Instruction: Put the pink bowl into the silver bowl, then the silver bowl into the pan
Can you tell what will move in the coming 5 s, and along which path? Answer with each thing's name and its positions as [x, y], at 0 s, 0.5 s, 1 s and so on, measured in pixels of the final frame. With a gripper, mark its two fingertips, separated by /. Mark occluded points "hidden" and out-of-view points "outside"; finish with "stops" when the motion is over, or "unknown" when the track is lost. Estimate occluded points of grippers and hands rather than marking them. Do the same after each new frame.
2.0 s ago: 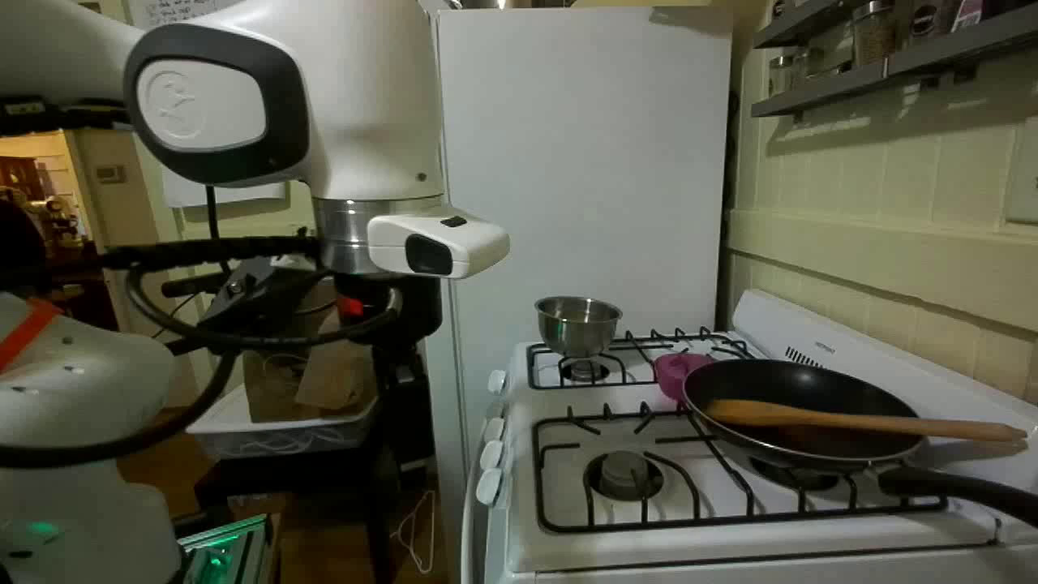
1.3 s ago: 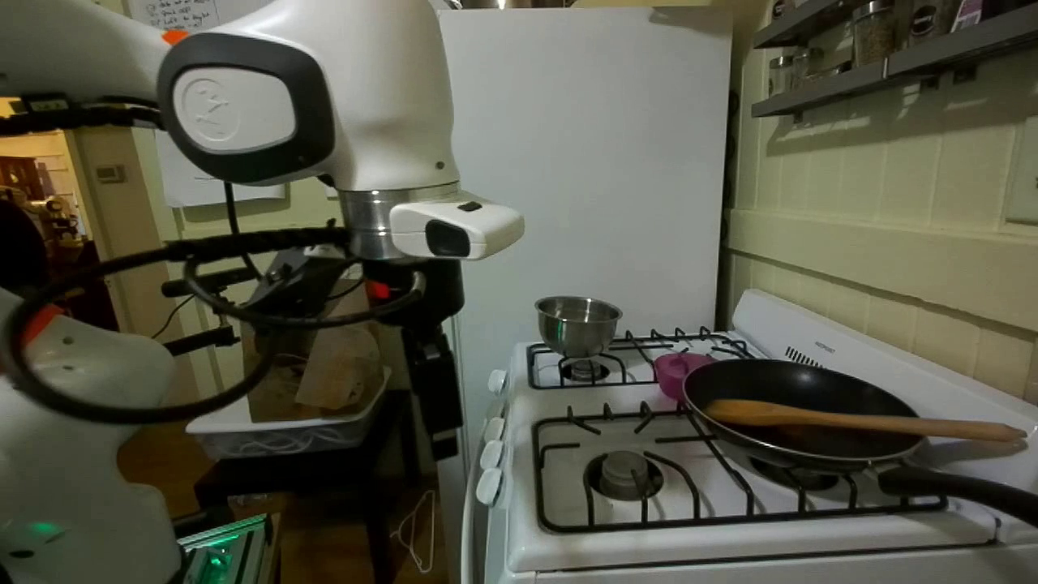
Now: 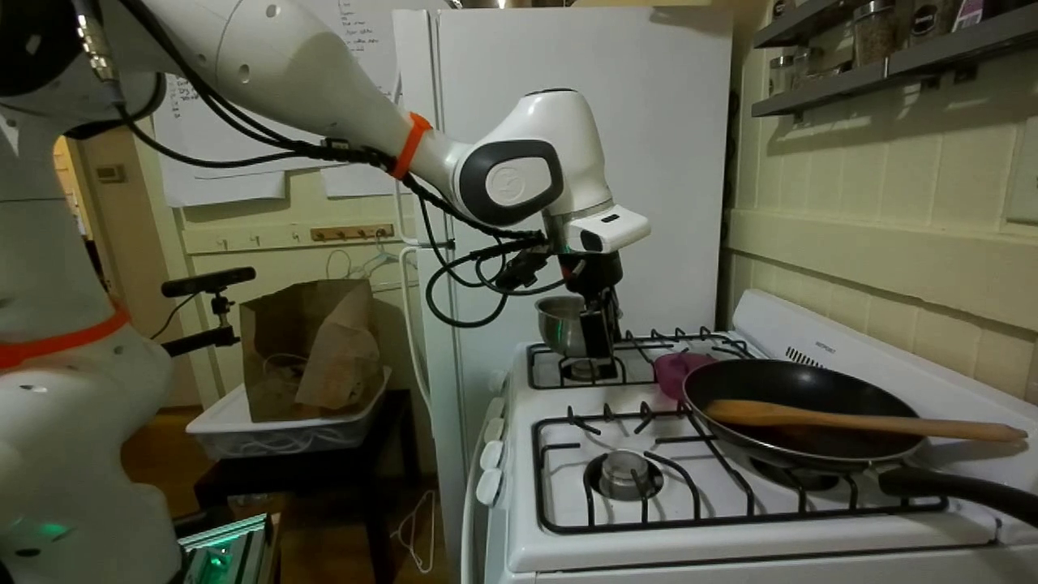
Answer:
pink bowl: [686, 376] [686, 376] [686, 376] [689, 379] [696, 375] [700, 369] [682, 335] [658, 294] [634, 252] [598, 248] [594, 253]
gripper: [611, 378]/[615, 346] [620, 375]/[637, 342] [646, 380]/[669, 348] [672, 390]/[693, 362] [679, 387]/[686, 378] [679, 386]/[680, 384] [660, 347]/[661, 346] [666, 317]/[667, 316] [627, 269]/[628, 267] [583, 264]/[584, 263] [583, 270]/[584, 269]

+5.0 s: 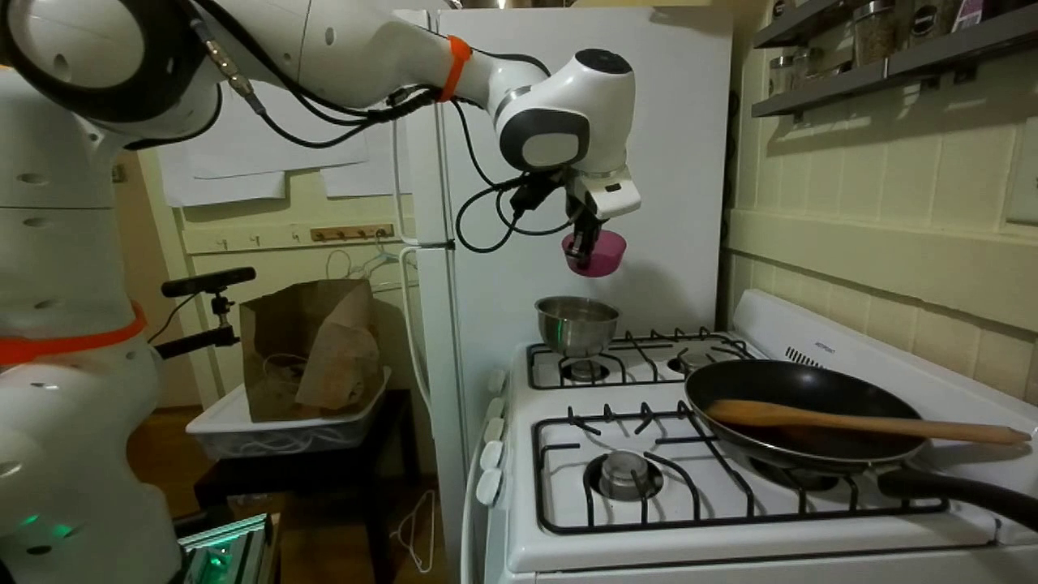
pink bowl: [594, 253] [583, 287] [572, 300] [572, 309] [574, 318] [576, 324] [576, 324] [576, 324] [576, 324] hidden hidden
gripper: [583, 270]/[584, 269] [574, 304]/[575, 303] [563, 316]/[564, 314] [568, 326]/[568, 324] [570, 327]/[572, 314] [575, 304]/[575, 279] [582, 299]/[583, 275] [578, 326]/[581, 301] [583, 340]/[585, 315] [576, 343]/[577, 333] [578, 335]/[578, 333]

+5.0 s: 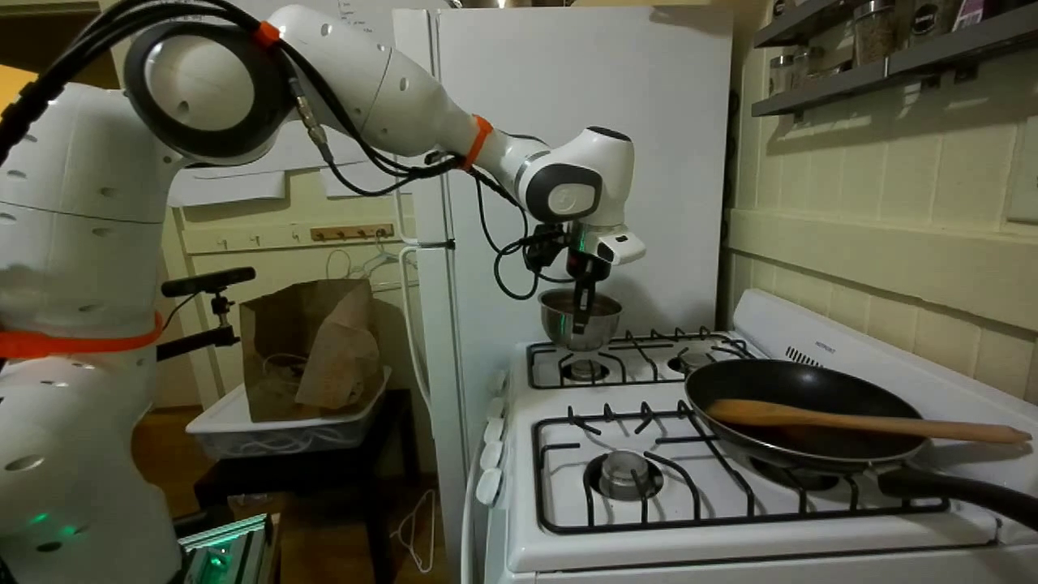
pink bowl: hidden hidden hidden [782, 316] [806, 336] [818, 350] [816, 367] [806, 373] [801, 376] [799, 381] [798, 384]
silver bowl: [579, 320] [621, 276] [713, 268] [782, 310] [807, 331] [817, 345] [813, 362] [804, 369] [801, 373] stops
wooden spoon: [858, 423] [858, 423] [858, 423] [858, 423] [858, 423] [858, 423] [858, 423] [859, 426] [866, 435] stops
gripper: [578, 335]/[578, 333] [615, 291]/[616, 288] [696, 290]/[697, 287] [753, 338]/[755, 334] [784, 363]/[786, 359] [795, 378]/[796, 374] [781, 391]/[784, 387] [770, 394]/[773, 391] [765, 392]/[768, 389] [766, 399]/[768, 396] [758, 399]/[769, 385]

